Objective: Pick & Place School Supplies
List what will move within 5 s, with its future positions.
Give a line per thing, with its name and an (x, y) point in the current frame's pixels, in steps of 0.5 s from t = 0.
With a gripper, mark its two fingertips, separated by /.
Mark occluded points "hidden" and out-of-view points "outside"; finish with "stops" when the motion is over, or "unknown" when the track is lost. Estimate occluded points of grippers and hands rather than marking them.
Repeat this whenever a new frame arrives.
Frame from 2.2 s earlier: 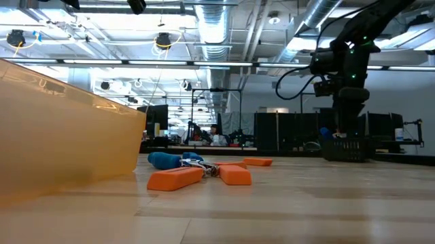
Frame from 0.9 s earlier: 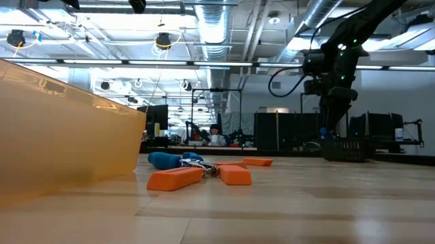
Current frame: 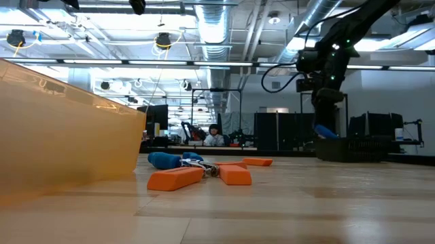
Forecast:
blue-handled pliers: (338, 140) (341, 129) (350, 121) (353, 133) (355, 136) hidden hidden hidden hidden hidden hidden
robot's left gripper: outside outside outside outside outside outside outside (188, 37)/(188, 29) (158, 95)/(160, 91) (147, 103)/(149, 100) (147, 103)/(149, 100)
robot's right gripper: (314, 132)/(314, 132) (317, 121)/(317, 121) (326, 116)/(325, 116) (333, 130)/(332, 130) (334, 132)/(334, 132) (337, 132)/(331, 132) (326, 123)/(321, 124) (258, 49)/(258, 58) (223, 59)/(228, 70) (190, 111)/(200, 118) (184, 142)/(195, 148)

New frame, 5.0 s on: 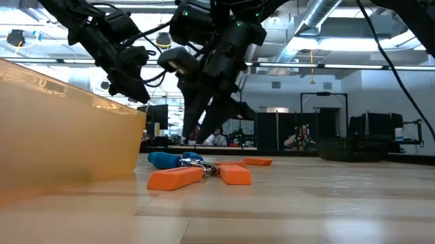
blue-handled pliers: (183, 163) (195, 148) (197, 151) (203, 141) (219, 115) (258, 104) (307, 97) (332, 99) (342, 108) (352, 118) (355, 122)
robot's left gripper: (147, 103)/(149, 100) (147, 103)/(149, 100) (147, 103)/(149, 100) (147, 103)/(149, 100) (147, 103)/(149, 100) (148, 101)/(150, 98) (151, 100)/(153, 97) (156, 94)/(158, 90) (156, 92)/(157, 88) (153, 93)/(155, 89) (151, 94)/(153, 90)
robot's right gripper: (184, 142)/(195, 148) (176, 157)/(187, 162) (184, 164)/(194, 168) (186, 159)/(186, 159) (216, 130)/(216, 130) (255, 109)/(255, 109) (306, 102)/(306, 102) (352, 110)/(352, 110) (361, 126)/(361, 126) (367, 127)/(367, 127) (369, 128)/(369, 128)

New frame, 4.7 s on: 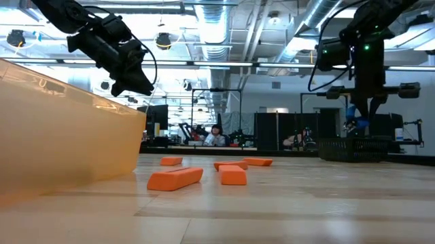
blue-handled pliers: (355, 121) (355, 123) (354, 131) (355, 140) (355, 140) (350, 142) (344, 144) (340, 146) (338, 145) stops
black plastic basket: (353, 150) (353, 150) (353, 150) (353, 150) (353, 150) (348, 150) (343, 150) (338, 150) stops
robot's left gripper: (151, 94)/(153, 90) (151, 93)/(154, 89) (152, 93)/(154, 89) (152, 93)/(154, 89) (152, 92)/(155, 89) (152, 92)/(155, 88) (152, 92)/(155, 89) (152, 92)/(155, 89) (153, 92)/(155, 88) (154, 91)/(156, 87) (175, 53)/(175, 46)
robot's right gripper: (369, 128)/(369, 128) (367, 128)/(367, 128) (361, 126)/(367, 127) (358, 126)/(365, 127) (360, 128)/(360, 128) (355, 139)/(355, 139) (354, 149)/(354, 149) (337, 148)/(337, 148) (329, 113)/(329, 113) (322, 84)/(322, 84) (287, 66)/(287, 66)

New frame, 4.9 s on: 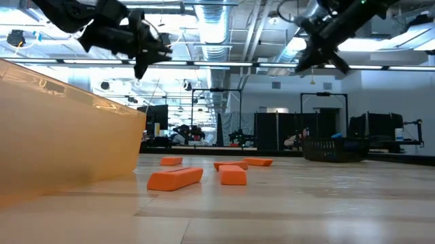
robot's left gripper: (173, 58)/(173, 52) (184, 31)/(183, 23) (196, 48)/(194, 39) (201, 76)/(201, 73) (200, 103)/(200, 103) (181, 124)/(181, 124) (174, 130)/(175, 130) stops
robot's right gripper: (294, 75)/(294, 75) (278, 51)/(278, 51) (260, 92)/(260, 92) (250, 96)/(250, 96) (270, 128)/(270, 128) (260, 136)/(260, 136) (247, 126)/(247, 126) (246, 116)/(249, 128) (249, 140)/(253, 152) (246, 140)/(250, 151) (250, 153)/(254, 163)

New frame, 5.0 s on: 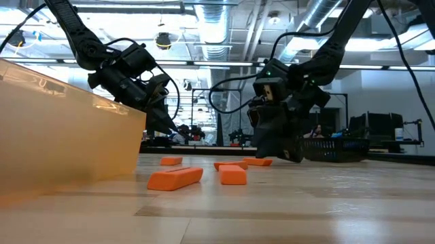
robot's left gripper: (172, 133)/(175, 129) (172, 133)/(175, 129) (172, 132)/(175, 128) (172, 132)/(175, 128) (174, 131)/(176, 126) (175, 129)/(178, 125) (176, 128)/(179, 123) (176, 127)/(179, 122) (177, 127)/(179, 122) (174, 122)/(176, 118) (172, 117)/(175, 113)
robot's right gripper: (250, 153)/(254, 163) (252, 155)/(257, 165) (258, 159)/(263, 169) (262, 160)/(267, 170) (252, 142)/(256, 152) (255, 120)/(261, 128) (251, 132)/(260, 141) (253, 133)/(264, 143) (252, 133)/(262, 143) (251, 131)/(263, 141) (251, 136)/(263, 146)

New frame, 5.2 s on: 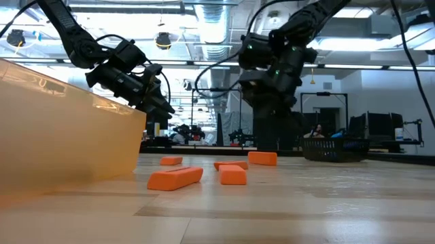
orange eraser: (262, 159) (262, 159) (262, 156) (262, 153) (293, 84) hidden hidden hidden hidden hidden hidden
robot's left gripper: (172, 117)/(175, 113) (172, 117)/(175, 113) (172, 117)/(174, 113) (171, 118)/(173, 114) (172, 118)/(173, 114) (172, 117)/(174, 112) (172, 117)/(174, 112) (172, 117)/(174, 112) (183, 98)/(183, 95) (186, 85)/(186, 83) (184, 84)/(184, 78)
robot's right gripper: (253, 141)/(265, 150) (255, 149)/(268, 159) (256, 175)/(268, 181) (258, 161)/(260, 162) (319, 84)/(319, 86) outside outside outside (430, 11)/(429, 22) (236, 42)/(240, 53) (186, 42)/(188, 61)

